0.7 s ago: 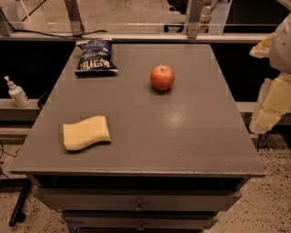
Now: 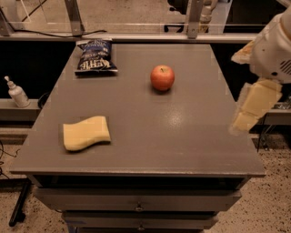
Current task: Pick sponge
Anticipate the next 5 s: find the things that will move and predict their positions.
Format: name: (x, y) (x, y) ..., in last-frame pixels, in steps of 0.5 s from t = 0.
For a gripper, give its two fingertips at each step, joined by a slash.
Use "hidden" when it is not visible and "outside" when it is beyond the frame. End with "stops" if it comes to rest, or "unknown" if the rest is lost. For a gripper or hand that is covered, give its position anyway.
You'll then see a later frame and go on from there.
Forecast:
yellow sponge: (86, 134) (86, 134) (86, 134) (86, 134) (86, 134) (86, 134) (86, 134) (85, 135) (80, 137) (77, 133) (74, 118)
robot gripper: (235, 132)/(232, 59) (188, 143)/(190, 73) (142, 152)/(151, 83) (135, 151)/(146, 81) (131, 152)/(141, 81) (117, 160)/(126, 92) (103, 160)/(112, 101) (90, 155)/(100, 112) (86, 149)/(94, 119) (84, 143)/(92, 116) (82, 128)/(91, 102)

